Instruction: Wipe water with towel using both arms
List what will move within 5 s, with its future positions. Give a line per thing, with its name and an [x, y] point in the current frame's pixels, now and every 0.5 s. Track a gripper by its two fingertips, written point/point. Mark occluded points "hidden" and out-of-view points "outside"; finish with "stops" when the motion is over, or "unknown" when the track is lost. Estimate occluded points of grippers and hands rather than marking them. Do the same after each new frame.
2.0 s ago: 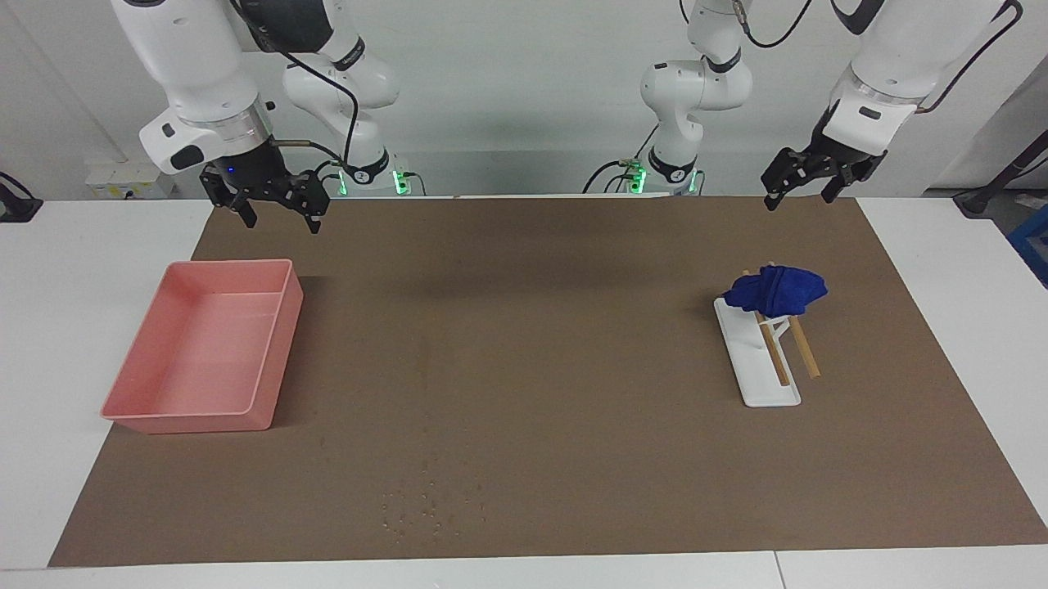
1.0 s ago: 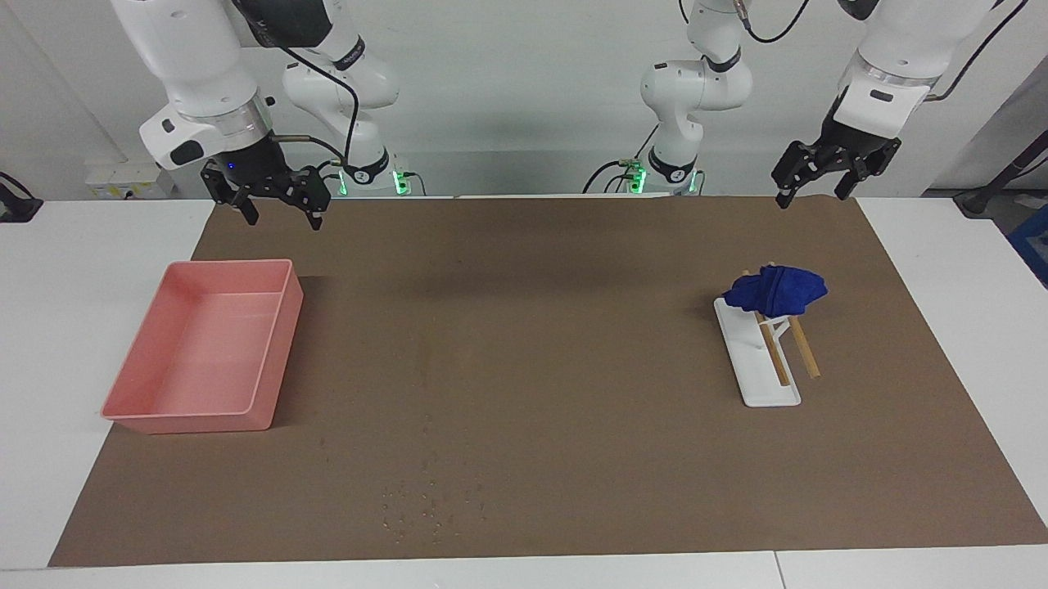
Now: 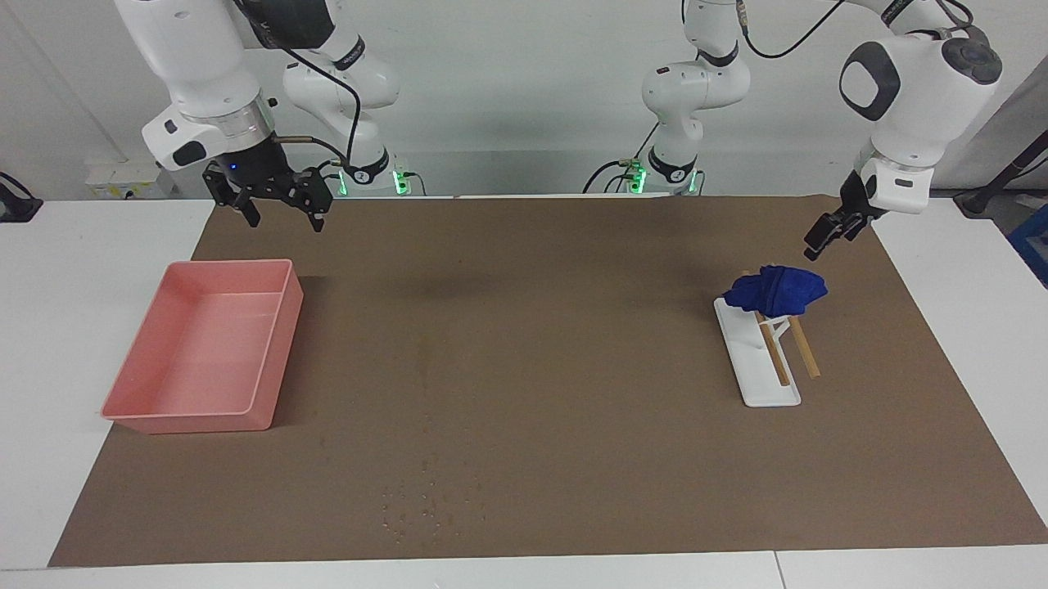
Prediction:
blue towel: [776, 290] [776, 290] [776, 290] [776, 292] [775, 292] [767, 288] [714, 259] [623, 233] [546, 224] [523, 228] [501, 223]
robot's left gripper: [816, 251]/[853, 233] [818, 277]/[837, 249] [815, 290]/[819, 257] [811, 298]/[808, 265] [804, 294]/[803, 285] [792, 288]/[792, 283] [763, 250]/[762, 245] [651, 221]/[650, 216] [556, 203]/[553, 198] [551, 211]/[546, 206] [526, 201]/[521, 197]
robot's right gripper: [258, 222]/[317, 226] [259, 222]/[317, 227] [259, 222]/[318, 227] [260, 222]/[318, 226] [260, 221]/[318, 226] [260, 221]/[318, 226] [304, 222]/[356, 234] [400, 212]/[428, 236] [460, 207]/[471, 239] [488, 205]/[495, 235] [488, 214]/[496, 243]

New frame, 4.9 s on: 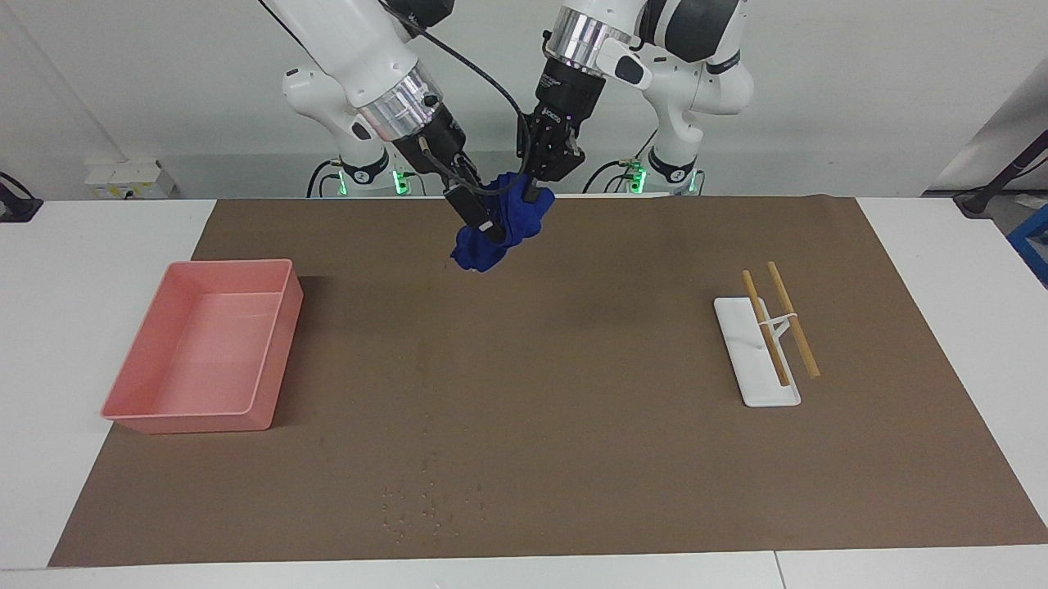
blue towel: [501, 223] [503, 229] [509, 232] [509, 233] [488, 245] [444, 273] [412, 387] [412, 441] [424, 442] [426, 415] [426, 377]
robot's left gripper: [526, 201]/[522, 197] [526, 202]/[521, 198] [523, 201]/[519, 197] [523, 203]/[517, 197] [559, 221]/[545, 192] [670, 248]/[673, 212] [789, 247]/[800, 213] [794, 229]/[833, 208] [758, 229]/[808, 218] [743, 220]/[795, 212] [717, 206]/[771, 201]
robot's right gripper: [488, 212]/[496, 241] [493, 219]/[503, 244] [502, 234]/[504, 240] [500, 236]/[502, 240] [482, 244]/[485, 249] [427, 293]/[429, 297] [405, 391]/[407, 396] [408, 441]/[411, 445] [421, 441]/[425, 446] [421, 413]/[425, 418] [420, 368]/[424, 372]

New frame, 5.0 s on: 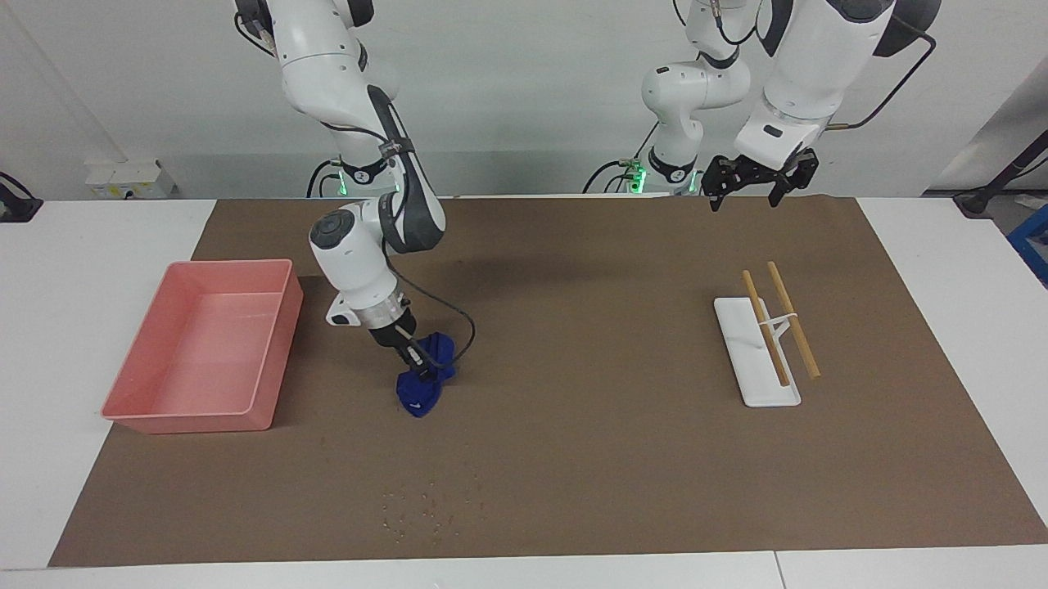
blue towel: [426, 376] [419, 340] [418, 318] [417, 296] [388, 280] [315, 284] [232, 310] [226, 321] [246, 321] stops
robot's left gripper: [716, 206]/[771, 201] [748, 201]/[803, 193] [746, 205]/[801, 196] [747, 205]/[801, 197] [751, 204]/[805, 196] [754, 203]/[807, 194] [757, 195]/[812, 187] [757, 205]/[810, 199] [744, 202]/[794, 196] stops
robot's right gripper: [420, 367]/[423, 371] [415, 339]/[418, 343] [414, 316]/[417, 320] [413, 296]/[417, 300] [392, 281]/[396, 286] [308, 275]/[311, 280] [219, 309]/[223, 313] [219, 319]/[223, 322] [210, 306]/[232, 318] [214, 274]/[260, 282] [281, 250]/[336, 251]

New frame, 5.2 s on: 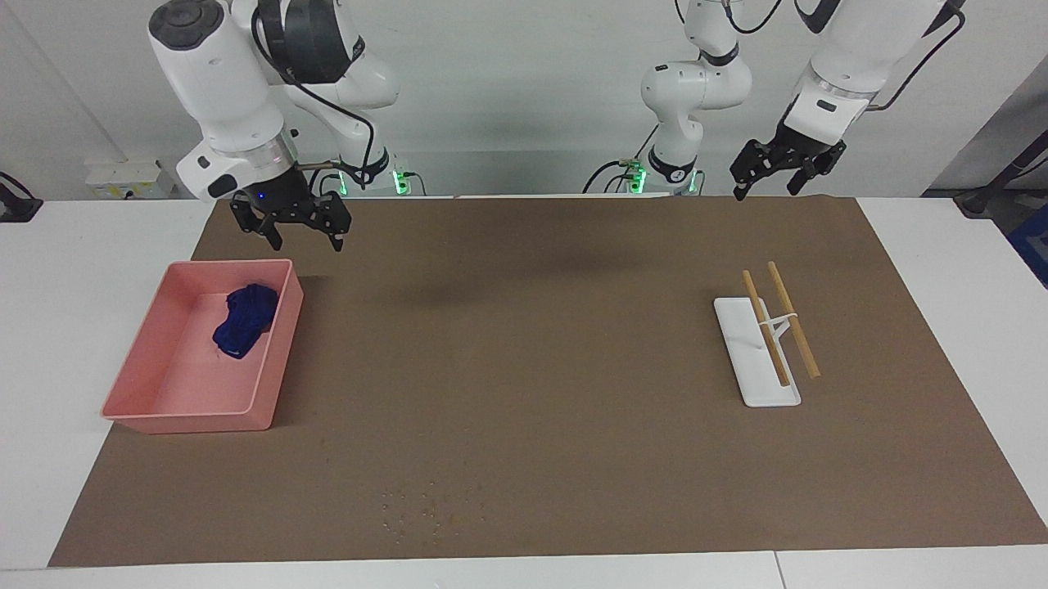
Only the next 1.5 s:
robot's right gripper: [276, 235]/[333, 237] [249, 210]/[307, 214] stops

